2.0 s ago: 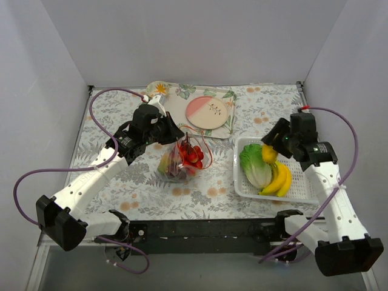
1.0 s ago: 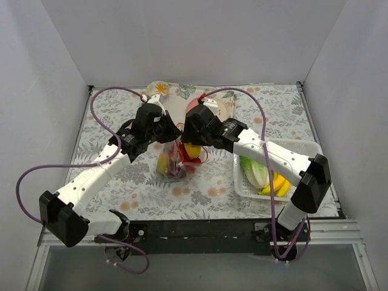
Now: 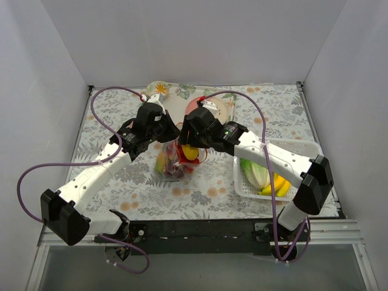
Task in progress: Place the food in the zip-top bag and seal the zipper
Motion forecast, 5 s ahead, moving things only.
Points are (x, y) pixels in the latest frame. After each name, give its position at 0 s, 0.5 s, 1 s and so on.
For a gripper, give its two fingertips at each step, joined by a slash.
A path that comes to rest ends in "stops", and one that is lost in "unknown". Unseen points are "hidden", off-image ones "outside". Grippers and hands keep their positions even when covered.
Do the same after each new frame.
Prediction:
yellow pepper: (190, 151) (189, 152) (188, 154) (189, 155) (203, 162) (223, 173) (223, 173) (223, 173) (223, 173) stops
clear zip-top bag with red zipper and fruit: (179, 155) (180, 155) (180, 155) (181, 156) (188, 159) (198, 161) stops
robot's left gripper: (180, 132)/(181, 132) (180, 131)/(181, 131) (179, 132)/(180, 132) (181, 136)/(182, 136) (174, 142)/(184, 142) (182, 151)/(190, 150) (210, 150)/(224, 153) (212, 150)/(227, 155) (215, 149)/(225, 154) (221, 152)/(223, 152) (222, 151)/(223, 152)
robot's right gripper: (180, 139)/(194, 141) (180, 138)/(197, 140) (192, 135)/(204, 136) (196, 130)/(202, 130) (194, 112)/(194, 112) (224, 128)/(224, 128) (244, 147)/(246, 148) (248, 155)/(250, 156) (245, 158)/(248, 159) (235, 172)/(237, 173) (232, 169)/(235, 169)

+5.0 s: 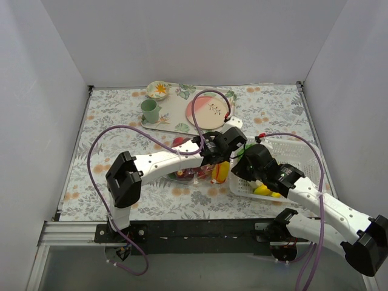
yellow pepper: (221, 171) (220, 170) (221, 167) (220, 160) (217, 150) (212, 138) (188, 149) (192, 149) (192, 150) (188, 146) (191, 152)
clear zip-top bag with red zipper and fruit: (197, 161) (196, 161) (196, 159) (195, 158) (194, 154) (193, 146) (172, 148) (178, 149) (178, 149) (180, 149) (197, 153)
robot's left gripper: (222, 151)/(223, 152) (221, 150)/(222, 151) (217, 144)/(218, 145) (211, 140)/(212, 141) (202, 133)/(204, 133) (186, 121)/(187, 121) (176, 126)/(177, 126) (177, 125)/(178, 125) (178, 125)/(179, 125) (178, 127)/(179, 127) (179, 135)/(184, 134)
robot's right gripper: (232, 169)/(234, 170) (229, 163)/(231, 164) (224, 166)/(226, 166) (219, 160)/(221, 160) (213, 149)/(215, 149) (206, 133)/(208, 133) (210, 136)/(216, 136) (209, 154)/(214, 155) (204, 158)/(210, 159) (205, 155)/(205, 155) (200, 134)/(200, 134)

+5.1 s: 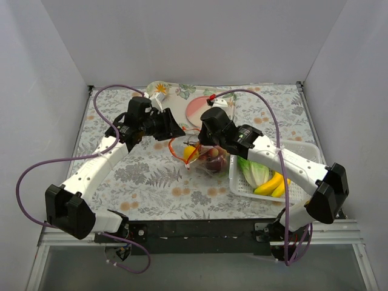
yellow pepper: (192, 153) (194, 148) (194, 147) (194, 145) (194, 143) (192, 138) (191, 135) (194, 138) (195, 139) (200, 140) (204, 141)
clear zip-top bag with red zipper and fruit: (202, 154) (206, 151) (207, 150) (208, 147) (208, 146) (204, 144) (201, 144) (202, 149) (202, 149) (205, 149) (206, 150)
robot's left gripper: (179, 135)/(185, 133) (175, 141)/(180, 139) (187, 161)/(191, 160) (190, 151)/(194, 150) (189, 149)/(193, 148) (188, 142)/(189, 142) (195, 145)/(196, 146) (196, 152)/(197, 153) (199, 152)/(200, 152) (206, 154)/(207, 154) (210, 154)/(211, 155)
robot's right gripper: (200, 136)/(200, 136) (210, 129)/(210, 129) (210, 124)/(210, 124) (212, 122)/(212, 122) (212, 121)/(212, 121) (215, 121)/(215, 121) (223, 134)/(223, 134) (218, 136)/(222, 137) (210, 136)/(215, 138) (206, 143)/(211, 148) (208, 146)/(214, 152)

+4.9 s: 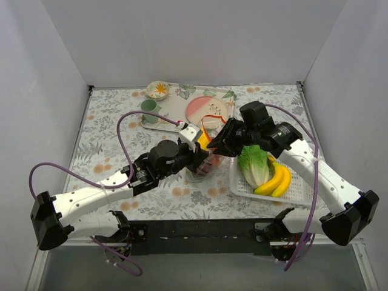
yellow pepper: (204, 141) (206, 141) (207, 140) (207, 140) (209, 141) (210, 143) (213, 141) (215, 142) (217, 142) (217, 142) (214, 143)
robot's left gripper: (208, 153)/(209, 154) (210, 155)/(211, 156) (212, 156)/(213, 156) (212, 157)/(213, 157) (211, 156)/(212, 157) (206, 156)/(207, 157) (200, 152)/(207, 157) (208, 146)/(220, 153) (211, 147)/(221, 152) (217, 149)/(218, 150) (211, 148)/(212, 149)
robot's right gripper: (208, 146)/(213, 151) (209, 149)/(214, 154) (211, 151)/(213, 153) (212, 152)/(214, 153) (215, 151)/(216, 152) (219, 148)/(219, 149) (222, 143)/(223, 144) (222, 142)/(223, 143) (222, 139)/(223, 140) (222, 139)/(223, 140) (219, 137)/(220, 138)

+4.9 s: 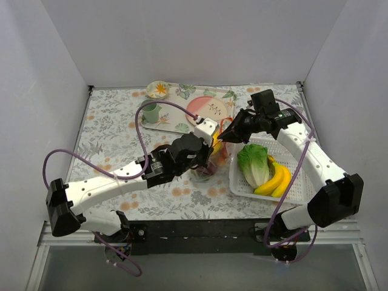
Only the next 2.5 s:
yellow pepper: (216, 142) (208, 144) (196, 143) (192, 144) (189, 147) (208, 156)
clear zip-top bag with red zipper and fruit: (212, 152) (211, 154) (202, 152) (198, 152) (194, 155) (203, 160)
robot's left gripper: (213, 148)/(214, 149) (202, 150)/(203, 151) (188, 151)/(189, 151) (183, 152)/(184, 152) (180, 153)/(181, 154) (184, 144)/(208, 150)
robot's right gripper: (219, 137)/(220, 138) (218, 131)/(219, 132) (216, 118)/(217, 119) (218, 117)/(219, 118) (209, 116)/(210, 116) (204, 114)/(220, 120)

